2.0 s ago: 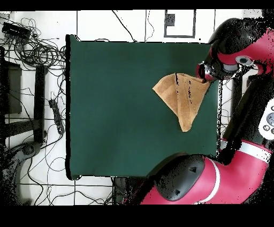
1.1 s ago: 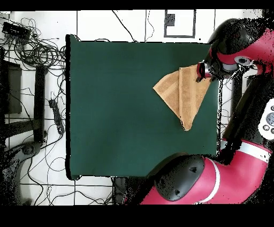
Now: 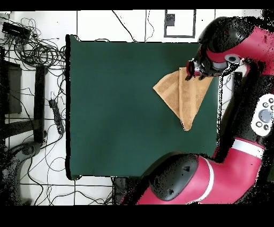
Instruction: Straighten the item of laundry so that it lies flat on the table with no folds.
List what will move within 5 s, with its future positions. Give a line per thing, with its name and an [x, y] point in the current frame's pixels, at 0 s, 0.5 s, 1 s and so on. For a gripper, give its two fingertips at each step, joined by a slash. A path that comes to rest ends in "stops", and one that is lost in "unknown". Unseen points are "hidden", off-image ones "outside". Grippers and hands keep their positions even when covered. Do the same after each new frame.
gripper: [189, 79]/[198, 78] [172, 76]/[181, 75] [167, 74]/[176, 73] [169, 74]/[178, 73] [169, 79]/[177, 77] [163, 83]/[171, 82] [160, 86]/[168, 85] stops

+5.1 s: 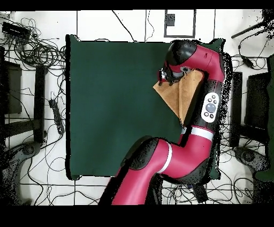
tan towel: [187, 90] [187, 89] [186, 89] [182, 88] [179, 87] stops
gripper: [160, 85]/[168, 84] [159, 83]/[167, 84] [158, 82]/[166, 84] [154, 79]/[162, 82] [151, 78]/[157, 81] [151, 77]/[157, 81] [151, 76]/[157, 82] [151, 76]/[156, 82] [151, 75]/[156, 81] [152, 73]/[157, 79] [157, 73]/[162, 79]

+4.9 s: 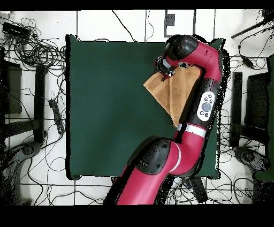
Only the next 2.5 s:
gripper: [156, 73]/[161, 79] [158, 72]/[164, 79] [158, 72]/[163, 78] [157, 74]/[162, 80] [159, 73]/[164, 80] [163, 71]/[168, 77]

